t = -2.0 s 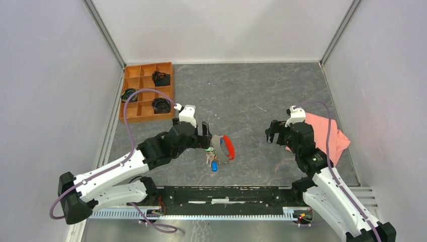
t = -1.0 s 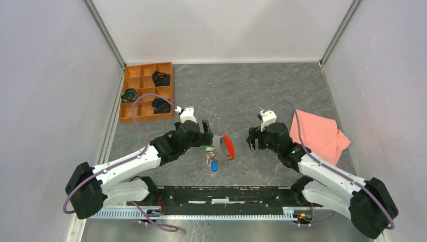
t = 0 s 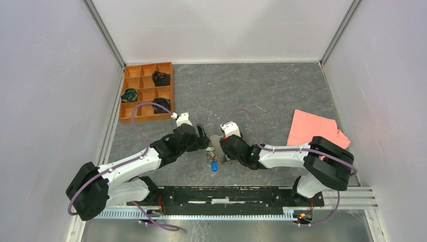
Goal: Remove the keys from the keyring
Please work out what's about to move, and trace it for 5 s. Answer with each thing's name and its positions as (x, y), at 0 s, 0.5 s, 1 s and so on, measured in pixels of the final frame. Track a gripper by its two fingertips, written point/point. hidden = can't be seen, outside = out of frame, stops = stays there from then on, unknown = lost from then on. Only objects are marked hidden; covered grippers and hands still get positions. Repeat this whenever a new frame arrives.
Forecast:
robot's left gripper: (194, 142)/(209, 140) (196, 141)/(210, 137) (201, 141)/(215, 135) (203, 142)/(216, 137) (202, 142)/(215, 136) (208, 139)/(219, 131) (213, 138)/(221, 128) (213, 141)/(221, 133) (208, 139)/(215, 134) (214, 134)/(218, 133) (218, 135)/(220, 135)
robot's right gripper: (227, 149)/(237, 145) (230, 149)/(235, 147) (229, 145)/(236, 142) (229, 150)/(236, 147) (231, 147)/(234, 145) (227, 142)/(230, 140) (224, 139)/(227, 136) (220, 140)/(220, 140) (226, 134)/(236, 128) (237, 151)/(246, 150) (237, 152)/(244, 154)

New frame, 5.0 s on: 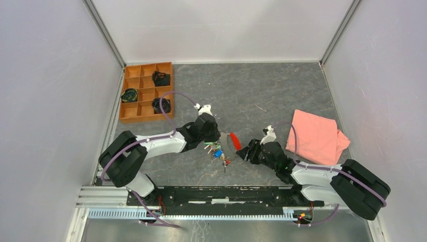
robot's left gripper: (218, 135)/(220, 135) (217, 140)/(217, 140) (220, 138)/(220, 138) (217, 138)/(217, 138) (219, 145)/(219, 145) (216, 141)/(216, 141) stops
robot's right gripper: (237, 152)/(244, 153) (237, 152)/(243, 154) (234, 151)/(239, 154) (231, 144)/(235, 146) (222, 140)/(224, 140) (227, 140)/(234, 138) (236, 144)/(245, 144) (235, 146)/(241, 147) (235, 141)/(238, 142) (233, 142)/(235, 143) (230, 141)/(231, 140)

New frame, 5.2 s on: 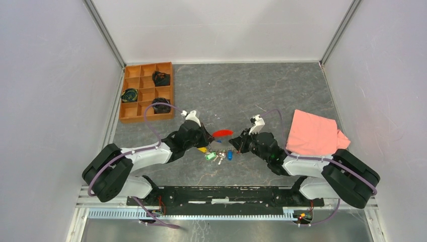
red-handled keyring with tagged keys: (222, 144) (221, 144) (222, 146) (222, 146) (222, 144) (221, 141) (216, 134) (218, 129) (217, 129) (219, 123) (221, 114)
robot's left gripper: (214, 138)/(214, 138) (210, 136)/(214, 133) (212, 141)/(217, 133) (213, 147)/(218, 141) (218, 145)/(218, 145) (217, 142)/(217, 142) (213, 131)/(213, 131) (214, 127)/(214, 127) (212, 130)/(212, 130) (214, 122)/(214, 122) (216, 112)/(216, 112)
robot's right gripper: (230, 140)/(230, 140) (230, 140)/(230, 139) (226, 146)/(226, 145) (220, 148)/(220, 148) (219, 150)/(219, 149) (218, 155)/(227, 140) (225, 146)/(239, 130) (231, 143)/(245, 127) (231, 148)/(245, 132) (229, 152)/(238, 137) (222, 152)/(226, 142)

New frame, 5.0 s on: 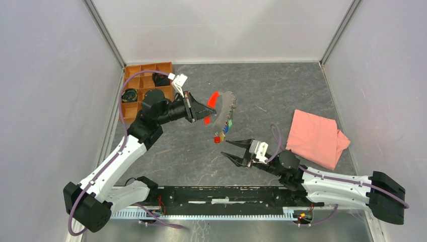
red-handled keyring with tagged keys: (222, 113) (223, 111) (225, 112) (226, 111) (225, 110) (223, 110) (219, 119) (219, 122) hidden (223, 160) (221, 163)
robot's left gripper: (216, 111)/(216, 111) (217, 109)/(217, 109) (219, 112)/(219, 112) (221, 111)/(221, 111) (219, 109)/(219, 109) (217, 109)/(217, 109) (215, 118)/(215, 118) (212, 124)/(216, 125) (205, 123)/(214, 125) (206, 125)/(211, 130) (217, 138)/(219, 143)
robot's right gripper: (221, 152)/(225, 142) (218, 145)/(222, 137) (217, 141)/(221, 133) (216, 140)/(219, 135) (218, 137)/(218, 137) (222, 136)/(222, 136) (224, 137)/(224, 137) (224, 136)/(224, 136) (224, 135)/(224, 135) (225, 138)/(225, 138) (225, 142)/(225, 142)

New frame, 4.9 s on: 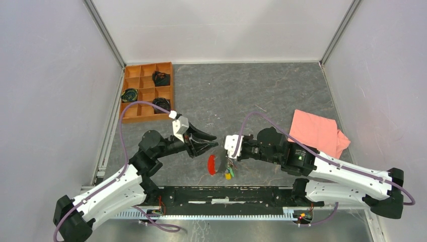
robot's left gripper: (217, 138)/(218, 142) (220, 141)/(221, 147) (223, 147)/(224, 151) (225, 149)/(225, 154) (227, 149)/(228, 154) (227, 152)/(228, 156) (228, 153)/(228, 153) (229, 154)/(229, 154) (229, 154)/(229, 154) (227, 153)/(227, 153) (226, 150)/(227, 153)
robot's right gripper: (225, 141)/(225, 141) (226, 145)/(226, 145) (227, 150)/(227, 150) (227, 149)/(227, 149) (228, 148)/(228, 148) (228, 147)/(228, 147) (229, 147)/(229, 147) (229, 148)/(229, 148) (229, 148)/(229, 148) (232, 145)/(232, 145) (231, 143)/(231, 143)

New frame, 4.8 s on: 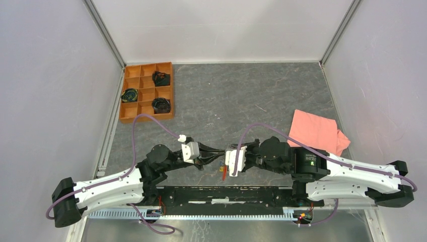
red-handled keyring with tagged keys: (225, 166) (229, 162) (223, 161) (222, 158) (225, 166) (224, 168) (223, 168) (227, 169) stops
robot's left gripper: (227, 152)/(227, 152) (227, 150)/(228, 154) (225, 147)/(227, 153) (226, 146)/(227, 152) (226, 147)/(227, 153) (229, 152)/(230, 158) (232, 155)/(232, 159) (232, 157)/(232, 157) stops

